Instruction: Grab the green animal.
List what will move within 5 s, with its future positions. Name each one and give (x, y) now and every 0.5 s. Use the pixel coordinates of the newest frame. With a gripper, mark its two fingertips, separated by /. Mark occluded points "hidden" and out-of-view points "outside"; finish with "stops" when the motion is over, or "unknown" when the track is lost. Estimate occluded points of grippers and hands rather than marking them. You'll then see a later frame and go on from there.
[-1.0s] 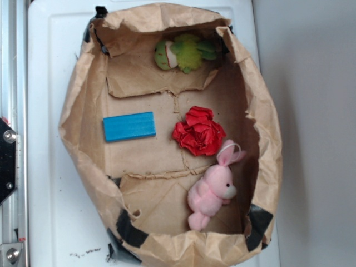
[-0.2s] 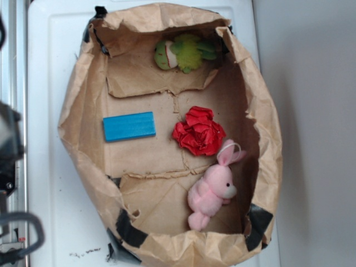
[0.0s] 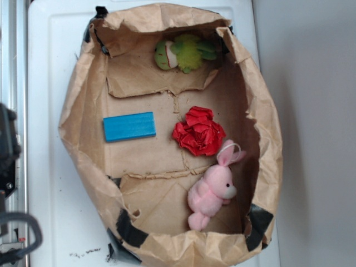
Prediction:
red crumpled paper: (199, 132) (199, 132) (199, 132) (199, 132) (199, 132) (199, 132) (202, 130) (200, 129) (198, 127) (203, 123) (204, 120)
black robot gripper: outside (114, 175)/(125, 95) (126, 139)/(139, 61) (145, 127)/(151, 53) (154, 124)/(161, 51) (178, 116)/(187, 46) (190, 110)/(199, 43) (182, 106)/(198, 37) (185, 100)/(199, 34) (197, 102)/(204, 39) (193, 99)/(198, 38)

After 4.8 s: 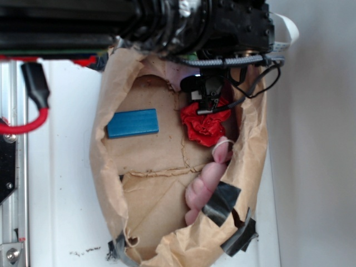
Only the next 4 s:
green plush animal: (192, 55) (187, 54) (185, 54) (185, 54) (181, 54) (172, 55) (164, 56) (163, 53) (163, 71)
black robot gripper: (204, 103)/(207, 42) (177, 94)/(184, 31) (169, 88)/(174, 26) (187, 88)/(190, 32) (193, 87)/(195, 37) (179, 83)/(182, 38) (166, 79)/(169, 39) (163, 72)/(165, 38) (162, 89)/(163, 58)

